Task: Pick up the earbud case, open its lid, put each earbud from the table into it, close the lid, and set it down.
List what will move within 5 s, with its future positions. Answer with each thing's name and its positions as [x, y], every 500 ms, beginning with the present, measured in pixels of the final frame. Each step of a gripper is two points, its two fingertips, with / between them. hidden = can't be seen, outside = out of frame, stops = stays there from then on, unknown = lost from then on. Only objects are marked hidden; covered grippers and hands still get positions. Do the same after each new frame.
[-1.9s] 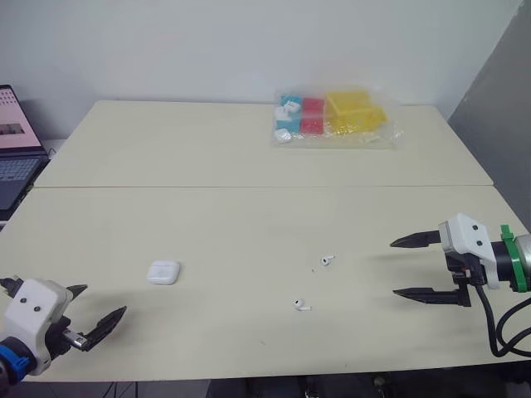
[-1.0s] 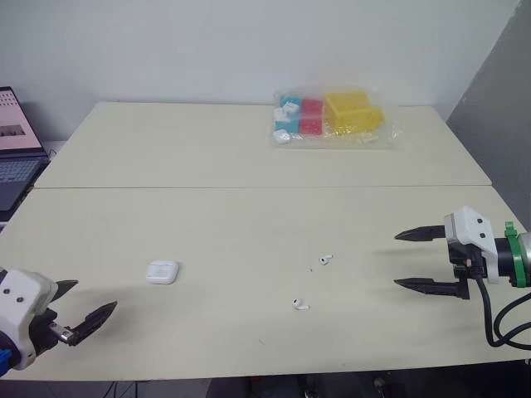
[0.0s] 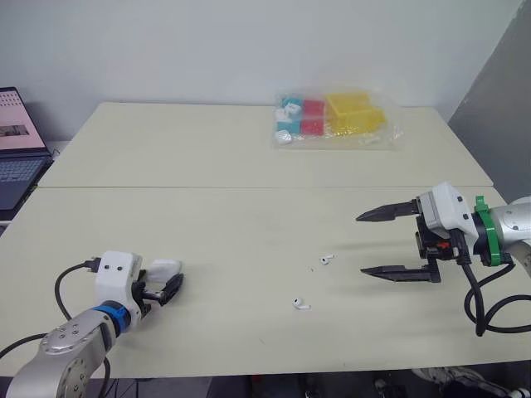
white earbud case: [163, 272] [192, 273] [221, 274] [265, 260] [297, 246] [298, 246] [299, 245] [297, 245] [307, 244] stops
left gripper: [147, 271]/[183, 274] [179, 267]/[210, 277] [212, 263]/[236, 281] [262, 245]/[275, 273] [301, 230]/[305, 264] [302, 229]/[305, 263] [302, 228]/[306, 262] [283, 230]/[290, 268] [289, 224]/[295, 264] [300, 221]/[305, 260] [304, 229]/[309, 255]
right gripper: [356, 220]/[360, 270] [353, 219]/[355, 268] [350, 218]/[350, 265] [333, 228]/[323, 261] [313, 238]/[294, 254] [308, 245]/[292, 257] [305, 246]/[295, 254] [304, 246]/[295, 254] [312, 241]/[307, 254] [316, 236]/[314, 252] [314, 235]/[312, 252]

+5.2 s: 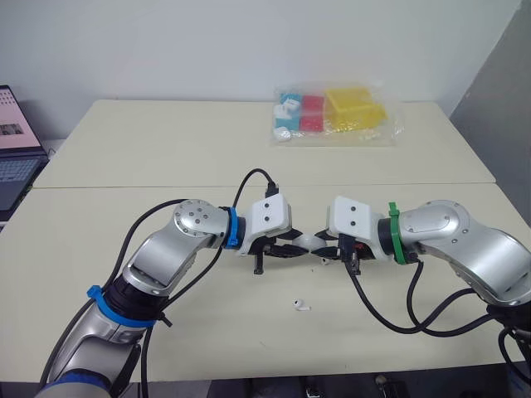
white earbud case: [309, 244] [309, 245] [295, 225] [300, 230] [301, 230] [280, 207] [255, 192] [257, 202] [258, 203] [263, 206] [270, 209]
white earbud: [326, 260] [326, 260] [326, 260] [326, 260] [326, 260] [326, 260] [326, 260] [326, 259] [325, 258] [359, 273] [404, 293]
left gripper: [304, 235]/[309, 251] [300, 235]/[308, 252] [291, 222]/[299, 235] [296, 230]/[304, 242] [297, 231]/[304, 243] [277, 211]/[285, 219] [253, 197]/[262, 205] [255, 207]/[264, 215] [256, 207]/[265, 215] [261, 209]/[270, 218] [267, 213]/[275, 221]
right gripper: [314, 236]/[311, 252] [319, 225]/[319, 262] [319, 194]/[316, 235] [312, 188]/[309, 227] [313, 185]/[308, 222] [336, 194]/[331, 232] [334, 229]/[335, 262] [321, 248]/[328, 274] [318, 253]/[322, 266] [350, 269]/[352, 278] [395, 287]/[396, 299]

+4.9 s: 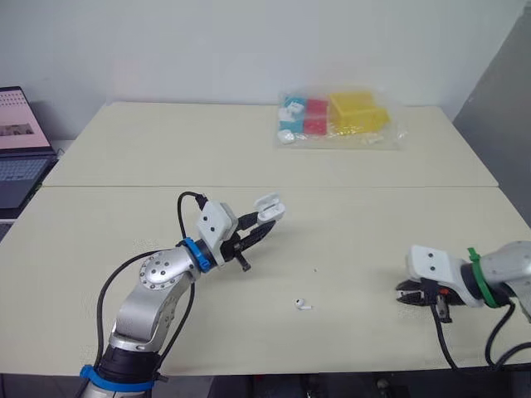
white earbud case: [270, 209] [269, 211] [269, 214] [269, 215] [269, 216] [269, 216] [270, 216] [274, 214] [289, 205] [300, 197] [300, 193]
white earbud: [403, 294] [405, 292] [406, 292] [406, 292] [406, 292] [406, 292] [406, 292] [396, 272] [340, 218] [308, 178] [311, 185]
left gripper: [267, 212]/[275, 221] [267, 215]/[275, 223] [266, 217]/[275, 225] [266, 219]/[275, 227] [266, 219]/[275, 228] [265, 219]/[275, 228] [267, 219]/[276, 228] [271, 218]/[280, 226] [286, 208]/[295, 218] [297, 199]/[307, 210] [297, 197]/[307, 207]
right gripper: [395, 289]/[396, 299] [396, 281]/[397, 299] [398, 270]/[398, 300] [401, 266]/[399, 300] [403, 270]/[400, 302] [403, 274]/[402, 308] [404, 282]/[403, 301] [393, 266]/[392, 277] [337, 211]/[332, 223] [306, 172]/[298, 182] [312, 179]/[304, 189]

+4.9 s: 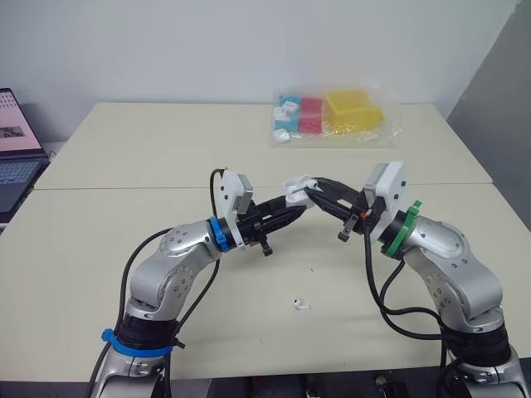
white earbud case: [300, 193] [304, 194] [293, 196] [283, 197] [273, 199] [273, 200] [275, 201] [275, 201] [274, 202] [275, 205] [275, 208]
white earbud: [310, 184] [313, 187] [302, 191] [291, 194] [280, 197] [280, 198] [282, 200] [282, 201] [281, 201] [282, 204] [283, 207]
white earbud: [300, 305] [300, 305] [300, 305] [300, 305] [300, 305] [300, 303] [382, 312] [396, 311] stops
left gripper: [296, 197]/[306, 206] [300, 197]/[310, 208] [290, 199]/[300, 209] [280, 200]/[289, 210] [270, 201]/[279, 211] [270, 203]/[279, 212] [271, 205]/[280, 214] [271, 206]/[280, 215] [270, 206]/[280, 215] [271, 209]/[280, 218] [272, 211]/[281, 221]
right gripper: [312, 178]/[304, 188] [314, 182]/[306, 192] [307, 215]/[301, 233] [300, 248]/[295, 274] [292, 282]/[290, 314] [291, 298]/[290, 310] [375, 307]/[377, 318] [385, 299]/[390, 318] [397, 281]/[397, 309] [396, 287]/[395, 315] [395, 293]/[392, 321]

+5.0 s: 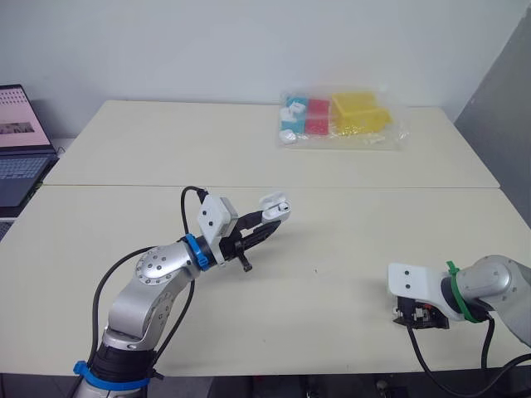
white earbud case: [275, 208] [277, 209] [280, 206] [286, 193] [288, 187] [291, 186] [291, 185] [291, 185] [290, 184] [290, 184] [301, 198]
white earbud: [283, 207] [285, 208] [288, 205] [294, 192] [297, 186] hidden hidden hidden hidden [296, 183] [309, 197]
white earbud: [399, 313] [399, 313] [391, 305] [358, 266] [310, 208] [291, 178] [288, 178] [288, 182] [287, 187] [286, 186] [297, 199]
left gripper: [272, 211]/[281, 221] [274, 212]/[283, 221] [277, 210]/[286, 219] [283, 197]/[292, 206] [285, 191]/[294, 201] [288, 189]/[297, 199] [288, 189]/[297, 199] [288, 189]/[297, 198] [287, 188]/[296, 198] [286, 187]/[295, 197] [297, 200]/[305, 211]
right gripper: [395, 293]/[392, 321] [396, 298]/[395, 322] [389, 300]/[388, 310] [355, 260]/[352, 272] [311, 203]/[304, 213] [293, 174]/[285, 181] [290, 173]/[281, 181] [290, 176]/[279, 186] [289, 179]/[276, 191] [294, 176]/[269, 196] [342, 148]/[329, 164]

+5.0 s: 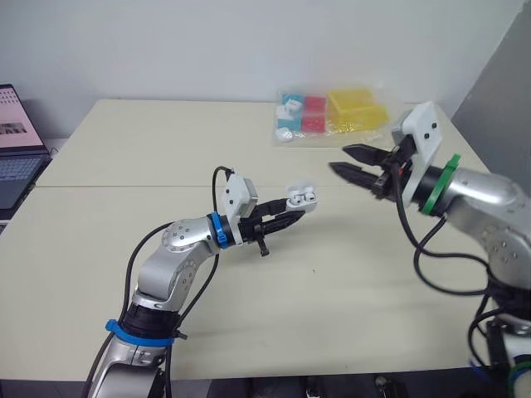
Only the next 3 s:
white earbud case: [301, 198] [315, 219] [314, 227] [312, 229] [307, 243] [298, 248] [291, 247]
white earbud: [309, 197] [324, 219] hidden hidden hidden hidden hidden
white earbud: [297, 199] [308, 221] hidden hidden hidden hidden hidden
left gripper: [297, 200]/[305, 211] [310, 219]/[317, 235] [309, 223]/[316, 239] [308, 225]/[314, 239] [307, 243]/[312, 250] [289, 251]/[296, 260] [243, 253]/[260, 276]
right gripper: [342, 148]/[329, 164] [317, 194]/[314, 198] [310, 214]/[308, 219] [317, 232]/[315, 236] [335, 243]/[334, 246] [336, 251]/[335, 256] [341, 241]/[341, 254]

